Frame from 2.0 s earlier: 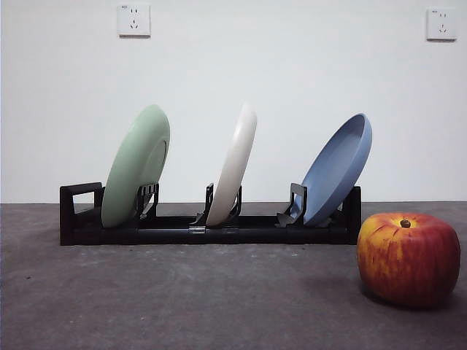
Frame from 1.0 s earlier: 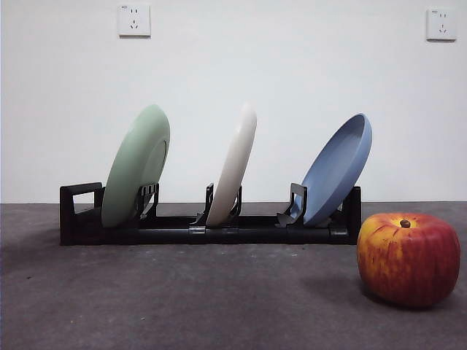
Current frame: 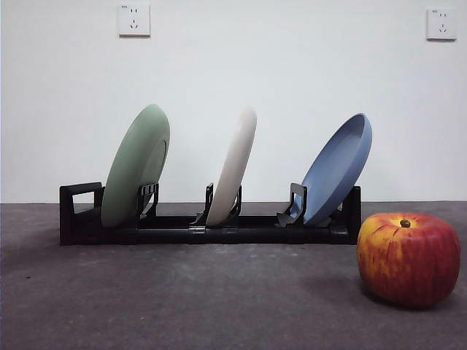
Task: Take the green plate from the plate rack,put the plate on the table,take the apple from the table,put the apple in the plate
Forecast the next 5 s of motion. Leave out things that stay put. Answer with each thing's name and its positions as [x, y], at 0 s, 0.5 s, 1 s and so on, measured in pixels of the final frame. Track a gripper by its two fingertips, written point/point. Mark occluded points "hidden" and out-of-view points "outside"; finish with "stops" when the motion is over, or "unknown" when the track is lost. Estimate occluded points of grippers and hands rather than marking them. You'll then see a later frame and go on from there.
green plate: [136, 166] [136, 166] [136, 166] [138, 159] [146, 92] [153, 3] hidden [96, 210] [111, 251] [117, 268] [124, 280]
left gripper: outside [105, 37]/[153, 32] [135, 108]/[179, 100] [146, 118]/[173, 116] [161, 112]/[169, 113] outside outside [127, 188]/[138, 195] [148, 253]/[163, 264] [156, 279]/[173, 293] [134, 304]/[181, 337]

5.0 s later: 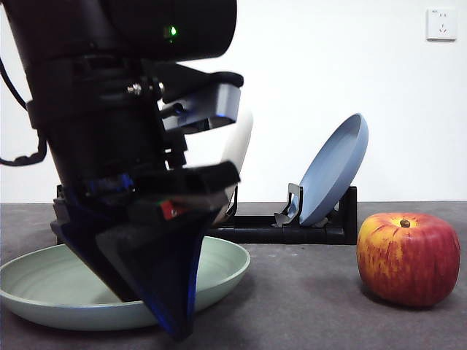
red apple: [408, 260] [408, 260] [408, 260] [408, 260] [395, 260] [381, 241] [254, 73] [173, 138] [145, 222] [142, 245] [139, 246]
left gripper: [133, 305]/[182, 339] [127, 16]/[163, 19] outside outside outside outside outside outside outside outside outside
right gripper: outside [401, 4]/[466, 16] [396, 33]/[463, 79] [390, 141]/[460, 167] [343, 244]/[426, 249] [352, 261]/[422, 252] [216, 70]/[272, 105] [133, 144]/[202, 167] [106, 239]/[180, 244] [102, 265]/[178, 265] [96, 269]/[177, 269]

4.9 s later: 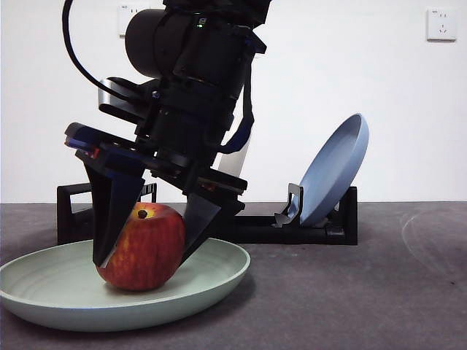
right gripper: [99, 267]/[176, 267] [85, 274]/[182, 273] [93, 190]/[184, 202] [145, 90]/[226, 113] outside outside outside outside outside outside outside

